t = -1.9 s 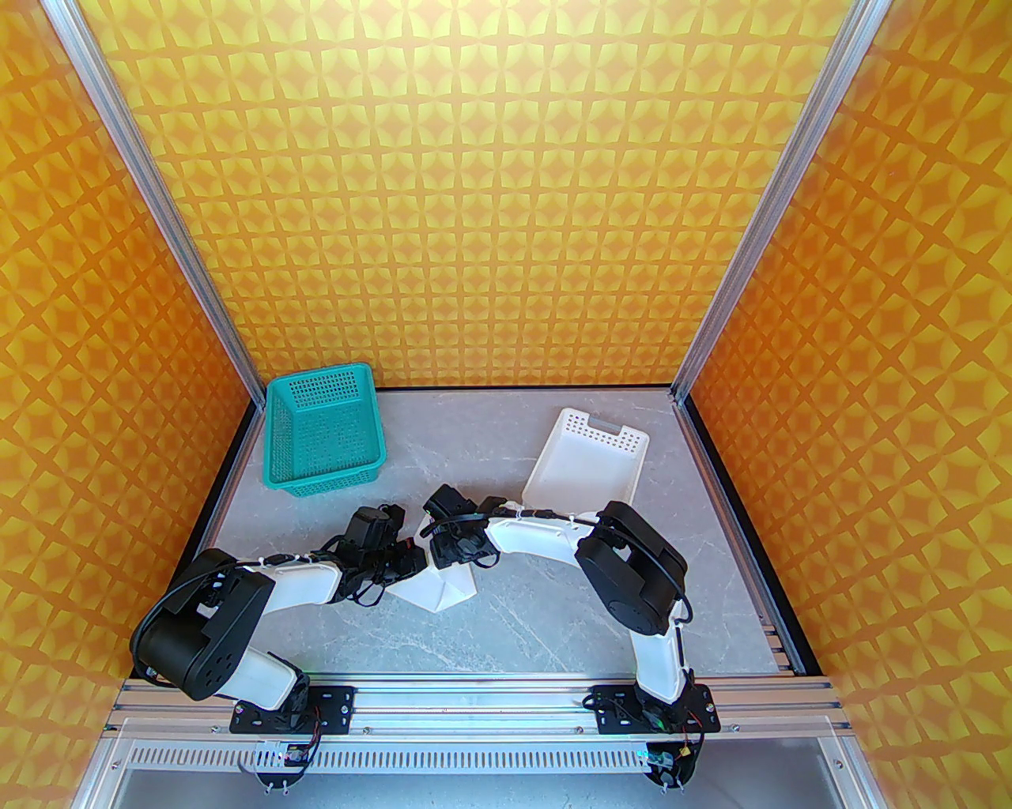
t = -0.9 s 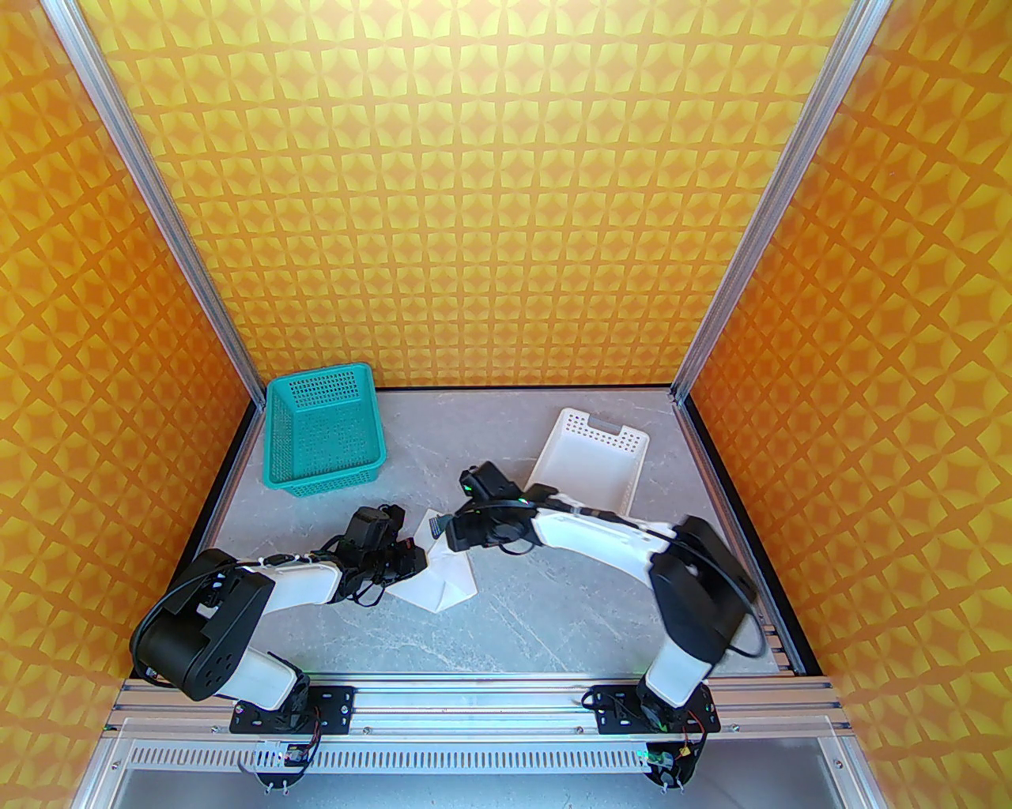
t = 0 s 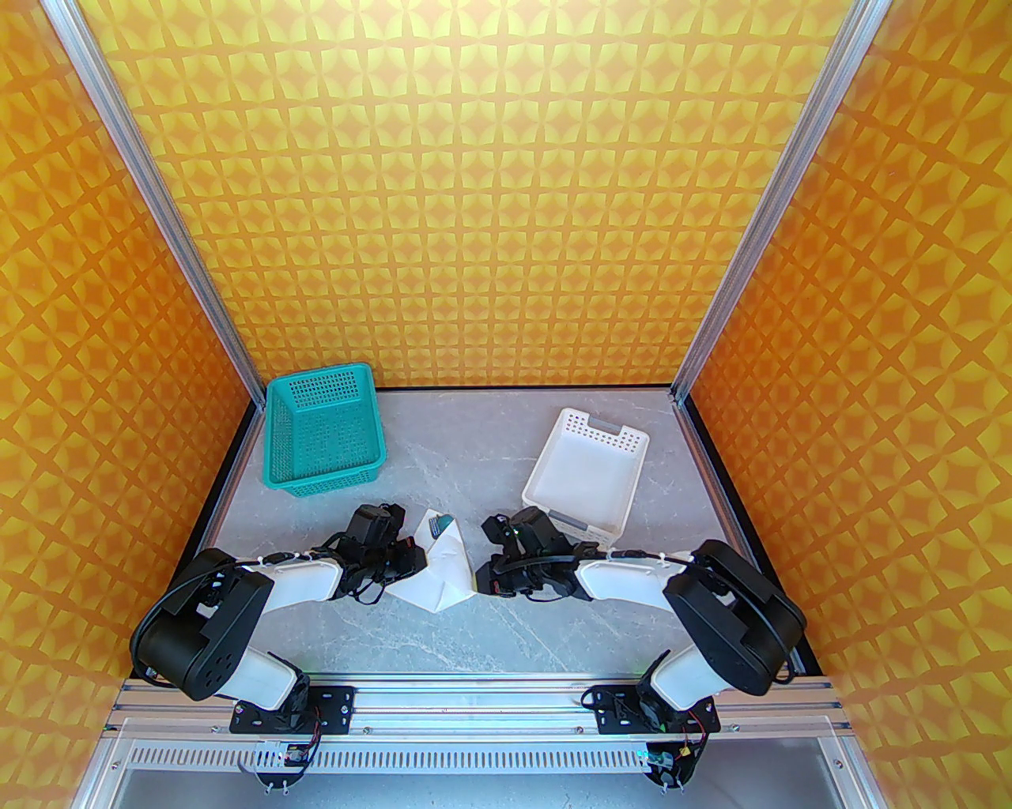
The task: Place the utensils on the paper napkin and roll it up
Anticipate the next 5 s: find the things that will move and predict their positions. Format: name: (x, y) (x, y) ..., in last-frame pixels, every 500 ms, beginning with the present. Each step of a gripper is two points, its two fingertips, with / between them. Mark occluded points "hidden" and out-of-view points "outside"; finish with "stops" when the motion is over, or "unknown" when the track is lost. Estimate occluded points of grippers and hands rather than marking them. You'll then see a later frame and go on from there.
left gripper: (424, 567)/(422, 561) (424, 567)/(422, 561) (424, 567)/(422, 561) (419, 564)/(417, 557) (412, 564)/(410, 556) (401, 580)/(398, 569) (403, 582)/(401, 571) (409, 580)/(407, 570) (416, 575)/(414, 567) (416, 572)/(414, 566) (408, 569)/(406, 562)

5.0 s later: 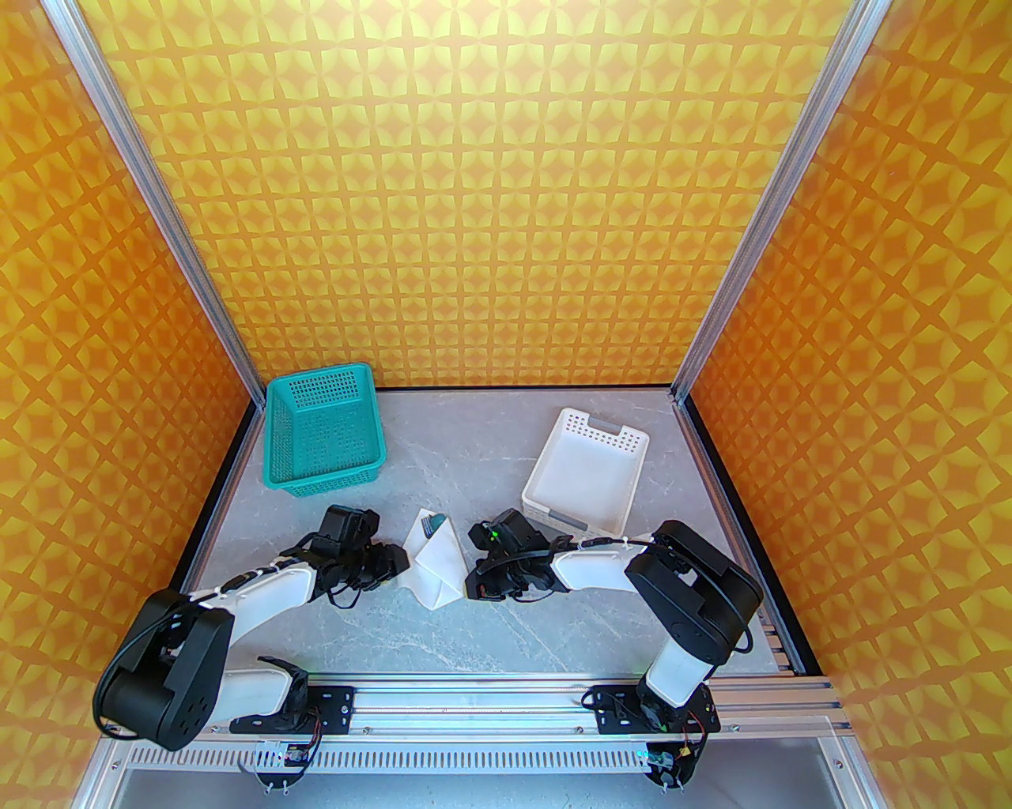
left gripper: (408, 569)/(406, 562) (405, 573)/(406, 561) (399, 578)/(401, 565) (399, 575)/(398, 566) (409, 567)/(407, 561) (424, 559)/(422, 552) (438, 550)/(437, 544) (449, 546)/(447, 540) (454, 548)/(453, 542) stops

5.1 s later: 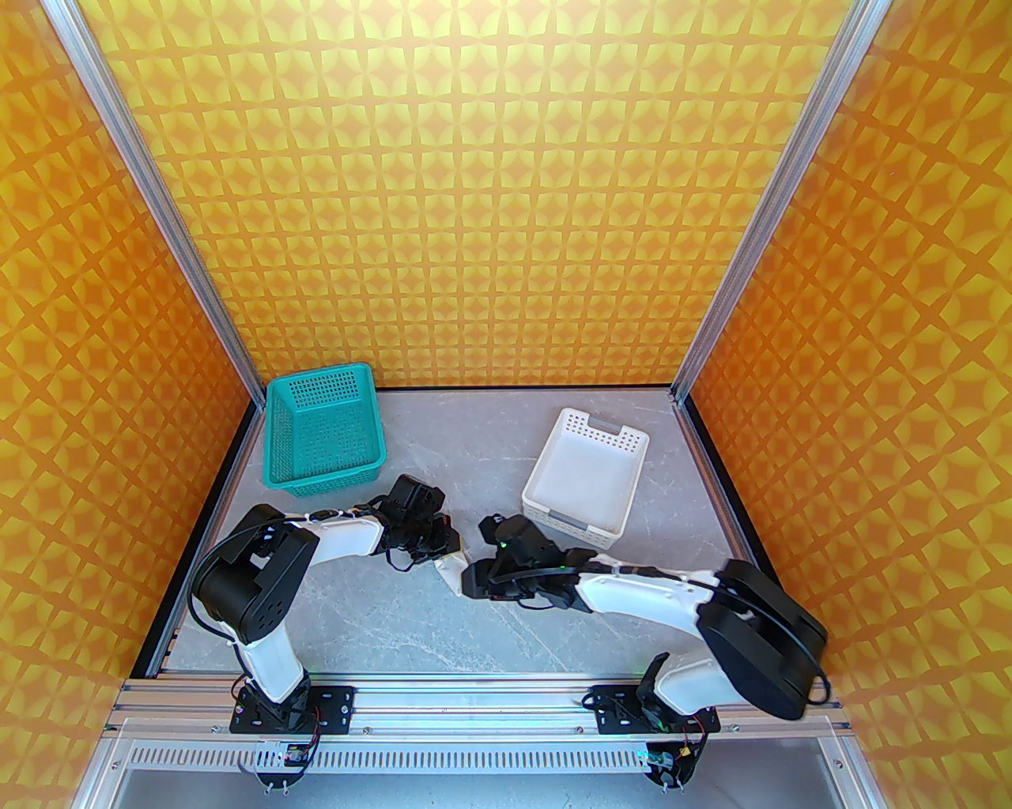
right gripper: (465, 594)/(463, 585) (452, 593)/(450, 583) (447, 595)/(445, 586) (453, 595)/(451, 585) (461, 594)/(460, 584) (469, 593)/(468, 583) (464, 577)/(462, 568) (457, 577)/(455, 567) (466, 577)/(465, 569) stops

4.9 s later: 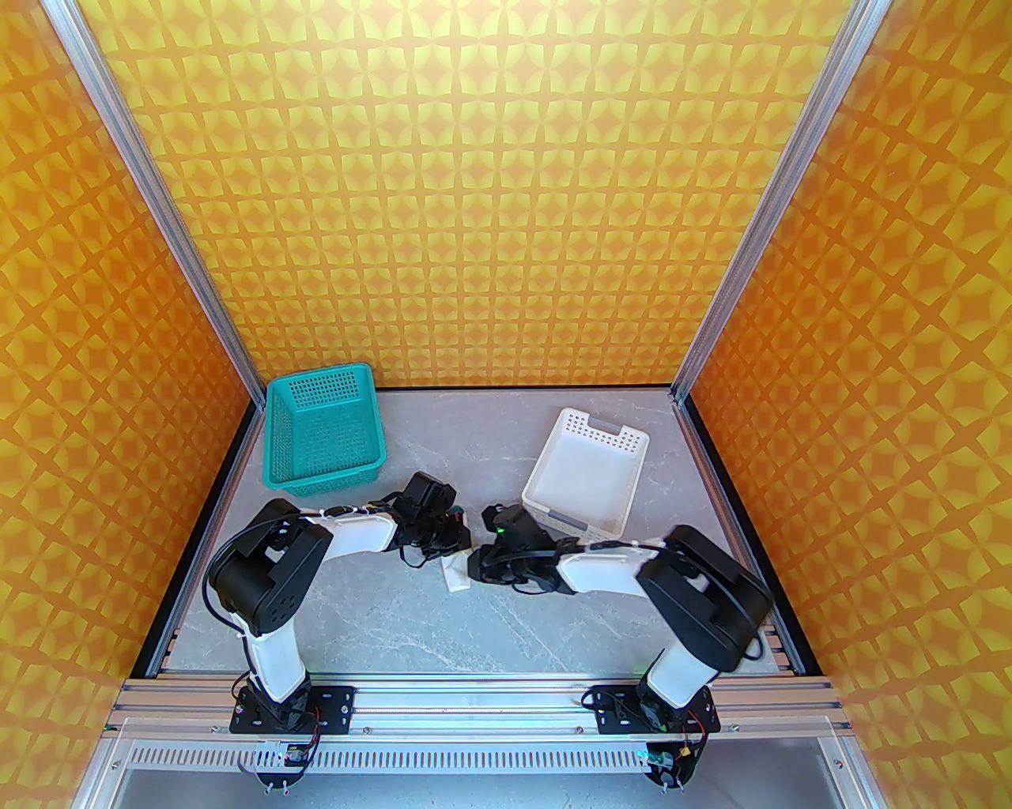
left gripper: (470, 547)/(468, 540) (471, 545)/(470, 539) (471, 545)/(470, 539) (472, 544)/(473, 535) (473, 544)/(475, 532) (459, 544)/(459, 532) (448, 544)/(446, 536) (459, 545)/(457, 539) stops
right gripper: (470, 577)/(468, 567) (471, 564)/(470, 553) (470, 570)/(468, 558) (471, 570)/(469, 559) (473, 570)/(471, 561) (473, 570)/(471, 560) (473, 569)/(471, 559) (473, 569)/(471, 559) (481, 564)/(479, 554) (480, 560)/(478, 551) (484, 553)/(483, 544)

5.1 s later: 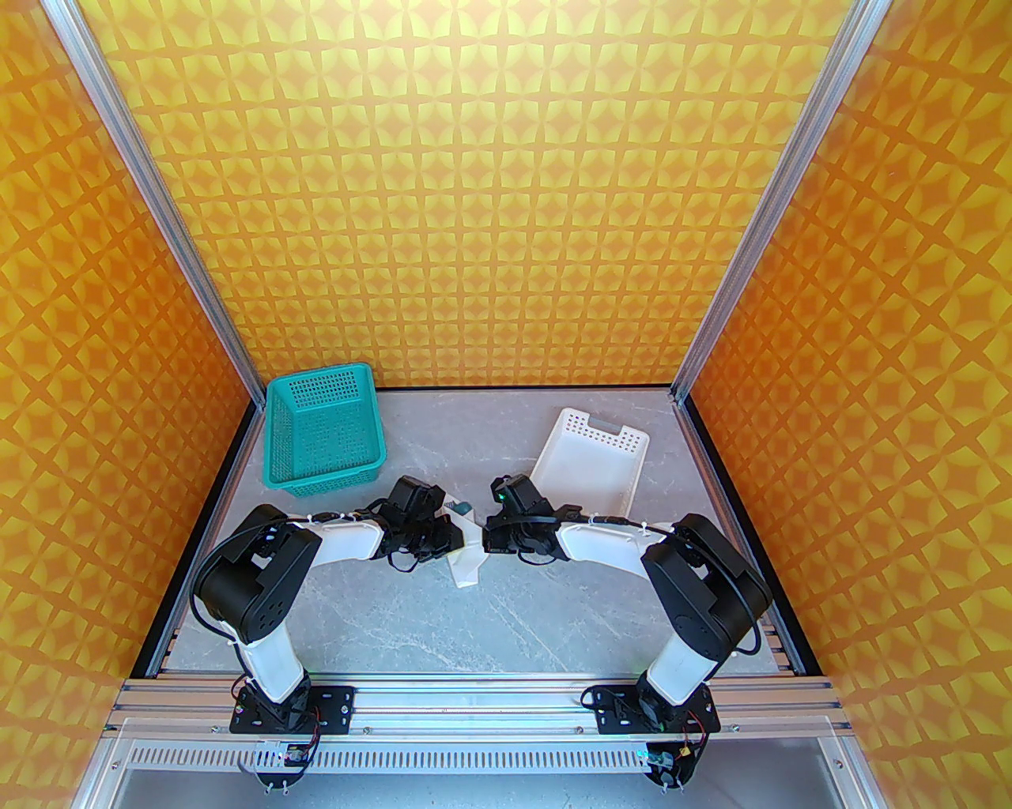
left gripper: (462, 547)/(460, 540) (463, 547)/(462, 540) (466, 546)/(465, 540) (477, 572)/(477, 564) (479, 580)/(479, 572) (477, 584)/(477, 576) (475, 570)/(475, 562) (473, 557)/(473, 549) (475, 553)/(475, 545) stops

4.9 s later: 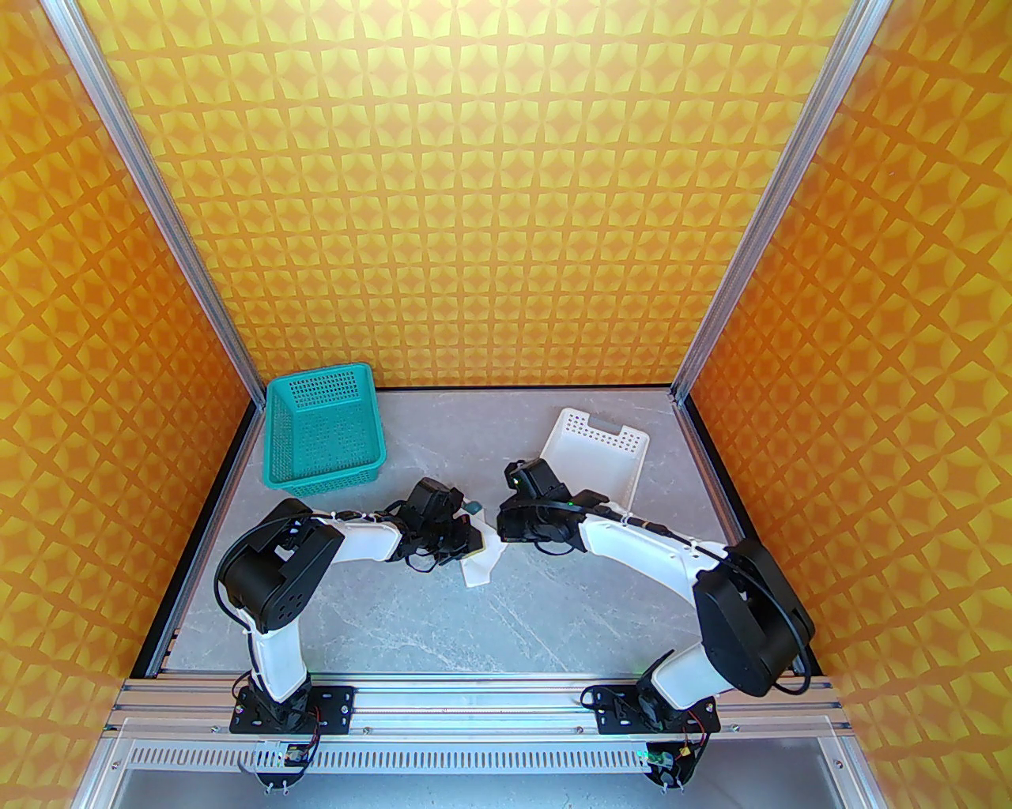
white paper napkin: (478, 542) (477, 542) (476, 540) (477, 539) (478, 539) (478, 539) (478, 539) (479, 539) (475, 533) (468, 523) (462, 514)
teal utensils: (476, 539) (476, 539) (477, 537) (478, 536) (479, 536) (479, 536) (479, 536) (479, 537) (474, 531) (466, 520) (459, 509)
left gripper: (481, 548)/(481, 542) (481, 548)/(481, 542) (469, 542)/(472, 532) (455, 547)/(462, 532) (456, 557)/(466, 541) (462, 554)/(472, 539) (465, 554)/(471, 540) (468, 553)/(470, 540) (466, 547)/(465, 535) (460, 538)/(458, 526) (454, 528)/(451, 517)
right gripper: (501, 540)/(498, 531) (493, 548)/(491, 540) (489, 553)/(488, 545) (489, 553)/(489, 545) (490, 553)/(490, 545) (491, 551)/(490, 543) (492, 547)/(491, 539) (493, 544)/(492, 534) (488, 539)/(487, 529) (480, 533)/(479, 524) (471, 527)/(471, 519)

